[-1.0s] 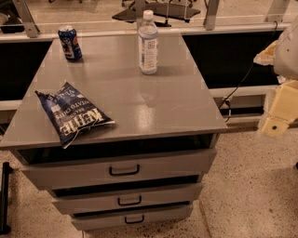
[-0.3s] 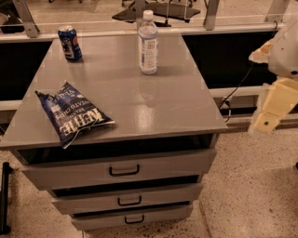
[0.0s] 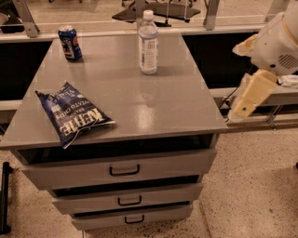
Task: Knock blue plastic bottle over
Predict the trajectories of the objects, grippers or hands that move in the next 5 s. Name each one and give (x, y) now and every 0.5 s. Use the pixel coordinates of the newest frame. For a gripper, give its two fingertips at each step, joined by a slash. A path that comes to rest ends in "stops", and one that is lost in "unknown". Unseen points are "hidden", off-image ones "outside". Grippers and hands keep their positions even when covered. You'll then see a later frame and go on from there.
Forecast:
clear plastic bottle with blue label: (148, 44) (148, 44) (148, 44) (148, 44) (148, 44) (148, 44) (148, 44) (142, 44) (136, 45) (120, 59) (104, 73)
robot gripper: (234, 119)/(233, 50) (209, 96)/(213, 36) (195, 82)/(202, 26) (189, 80)/(200, 25) (175, 75)/(189, 27) (156, 69)/(174, 31) (138, 64)/(158, 34) (127, 63)/(147, 33) (116, 63)/(135, 31) (107, 69)/(126, 34) (98, 74)/(116, 37)

